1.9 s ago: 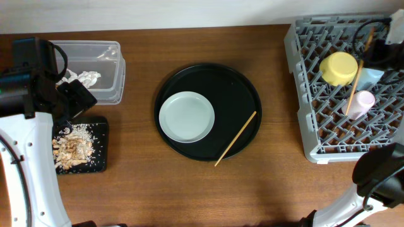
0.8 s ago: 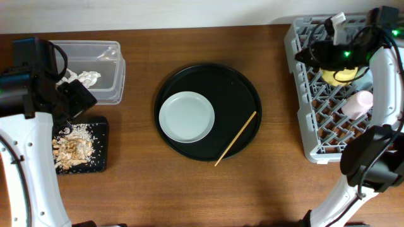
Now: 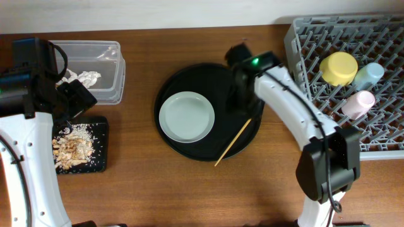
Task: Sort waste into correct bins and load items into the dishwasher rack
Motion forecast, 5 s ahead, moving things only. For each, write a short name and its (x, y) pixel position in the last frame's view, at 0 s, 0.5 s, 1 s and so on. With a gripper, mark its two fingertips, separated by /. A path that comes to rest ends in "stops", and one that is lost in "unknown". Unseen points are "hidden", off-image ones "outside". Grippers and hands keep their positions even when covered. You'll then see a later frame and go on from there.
wooden chopstick: (235, 139) (235, 139) (235, 139) (235, 139) (236, 130) (303, 70) (319, 65) (310, 86) stops
right gripper: (231, 112)/(250, 115) (235, 128)/(250, 137) (232, 133)/(245, 141) (232, 136)/(241, 141) (234, 127)/(239, 130) (301, 69)/(306, 70) (316, 65)/(321, 64) (300, 76)/(305, 74) (249, 84)/(247, 73) (196, 116)/(210, 114) (206, 124)/(213, 124)

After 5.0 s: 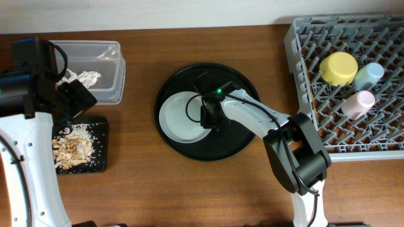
small pale grey plate: (187, 117) (196, 105) (292, 54) hidden hidden (316, 44) stops
right gripper: (206, 124)/(213, 124) (217, 103)/(223, 104) (309, 62)/(314, 64) (332, 45)/(338, 46) (309, 43)/(317, 43) (299, 59)/(315, 68) (319, 126)/(323, 154) (316, 155)/(319, 184) (307, 161)/(320, 180) (290, 140)/(329, 136) (289, 139)/(328, 136)

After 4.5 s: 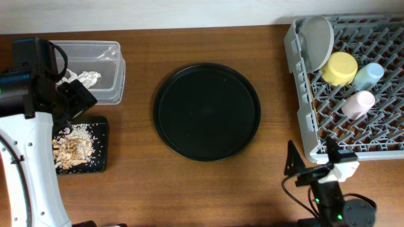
left gripper: (63, 93)/(85, 113) (63, 93)/(85, 113) (63, 93)/(85, 113) (63, 93)/(85, 113) (63, 93)/(85, 113) (65, 101)/(86, 120) (90, 129)/(119, 148) (93, 134)/(126, 145) (96, 140)/(132, 142) (101, 143)/(139, 143) (102, 143)/(138, 142)

